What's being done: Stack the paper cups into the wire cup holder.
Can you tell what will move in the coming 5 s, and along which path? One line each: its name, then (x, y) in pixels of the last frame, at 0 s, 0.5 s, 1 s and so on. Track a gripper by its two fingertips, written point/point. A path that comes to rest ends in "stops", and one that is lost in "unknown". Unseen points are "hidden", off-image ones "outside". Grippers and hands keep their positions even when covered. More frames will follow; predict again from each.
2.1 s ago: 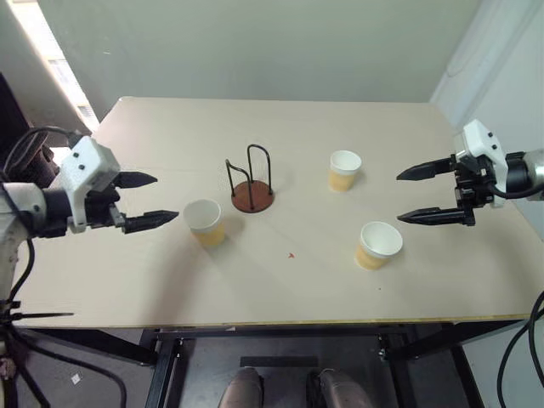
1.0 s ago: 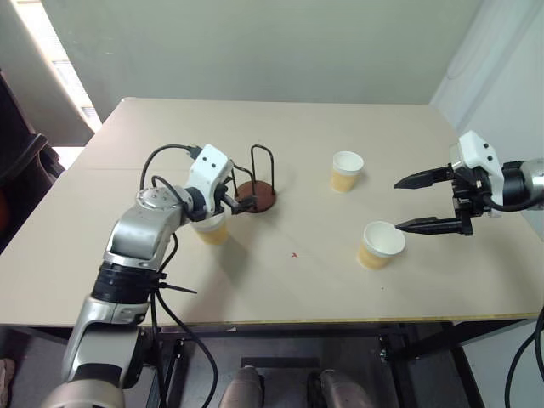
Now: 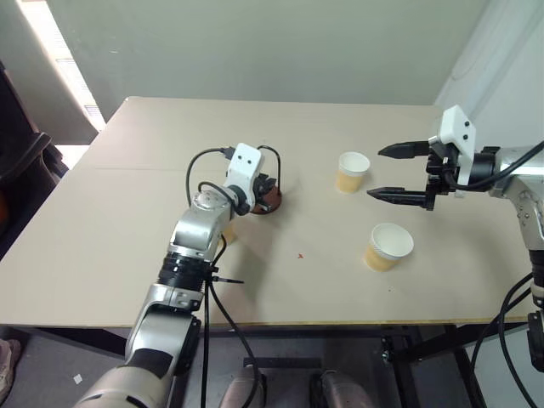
wire cup holder with wooden base: (259, 184) (279, 201) (305, 245) (303, 247) (303, 247) (303, 247) (299, 248) (295, 248) stops
yellow and white paper cup: (388, 247) (388, 247) (388, 247) (388, 247) (388, 247) (387, 247) (380, 231) (361, 171) (327, 195) (290, 232) (287, 240)
yellow and white paper cup: (353, 173) (353, 173) (353, 173) (353, 173) (352, 173) (350, 173) (347, 172) (342, 171) stops
yellow and white paper cup: (216, 223) (216, 223) (216, 223) (215, 223) (213, 222) (212, 223) (208, 225) (204, 226) stops
left gripper: (269, 177)/(276, 181) (285, 196)/(289, 199) (310, 242)/(314, 249) (294, 241)/(304, 267) (270, 232)/(283, 267) (231, 195)/(248, 231) (217, 192)/(231, 234) (217, 198)/(230, 241) (207, 202)/(222, 242) (202, 191)/(220, 228) (208, 146)/(233, 177)
right gripper: (377, 153)/(366, 192) (379, 163)/(371, 203) (380, 202)/(384, 245) (380, 212)/(385, 254) (383, 230)/(389, 271) (377, 244)/(378, 278) (383, 233)/(373, 246) (375, 172)/(358, 192) (339, 192)/(329, 214) (304, 200)/(311, 224) (319, 138)/(317, 174)

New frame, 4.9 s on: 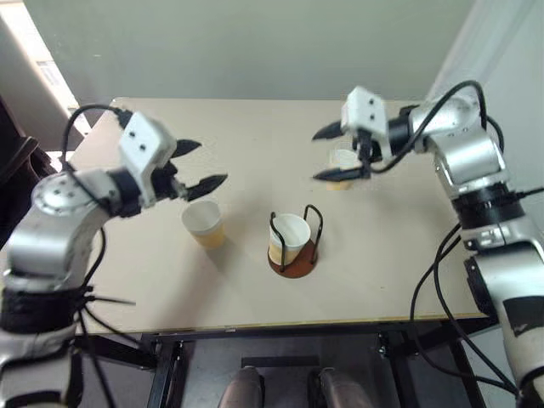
yellow and white paper cup: (343, 169) (341, 167) (343, 167) (343, 167) (345, 167) (333, 110) (303, 190) (292, 210) (286, 224) (283, 233) (284, 233)
left gripper: (202, 144)/(228, 176) (233, 154)/(254, 182) (233, 150)/(257, 176) (230, 157)/(254, 183) (224, 157)/(248, 183) (209, 175)/(226, 209) (212, 189)/(224, 226) (208, 196)/(219, 233) (191, 202)/(200, 238) (192, 210)/(194, 247) (203, 225)/(204, 251)
right gripper: (312, 139)/(312, 177) (348, 137)/(335, 165) (343, 150)/(328, 174) (339, 156)/(326, 178) (337, 166)/(333, 173) (345, 107)/(329, 124) (315, 186)/(303, 202) (301, 196)/(295, 217) (302, 180)/(306, 217) (296, 176)/(306, 222) (302, 169)/(308, 215)

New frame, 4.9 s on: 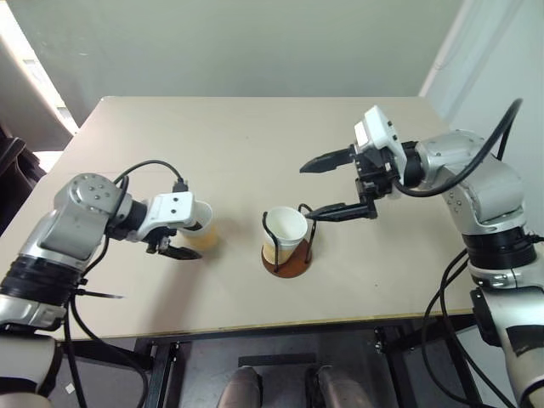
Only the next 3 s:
wire cup holder with wooden base: (287, 244) (292, 244) stops
yellow and white paper cup: (281, 239) (286, 238) stops
yellow and white paper cup: (283, 233) (288, 232) stops
yellow and white paper cup: (196, 225) (207, 215) (277, 176) (298, 190) (303, 219) (299, 226) (294, 227)
left gripper: (202, 227)/(202, 257) (207, 219)/(212, 229) (269, 178)/(278, 195) (292, 185)/(292, 206) (302, 203)/(287, 226) (251, 208)/(240, 232) (184, 210)/(184, 235)
right gripper: (299, 171)/(304, 216) (315, 162)/(324, 210) (359, 167)/(368, 215) (369, 174)/(376, 220) (372, 174)/(375, 221) (373, 175)/(377, 218) (374, 175)/(379, 215)

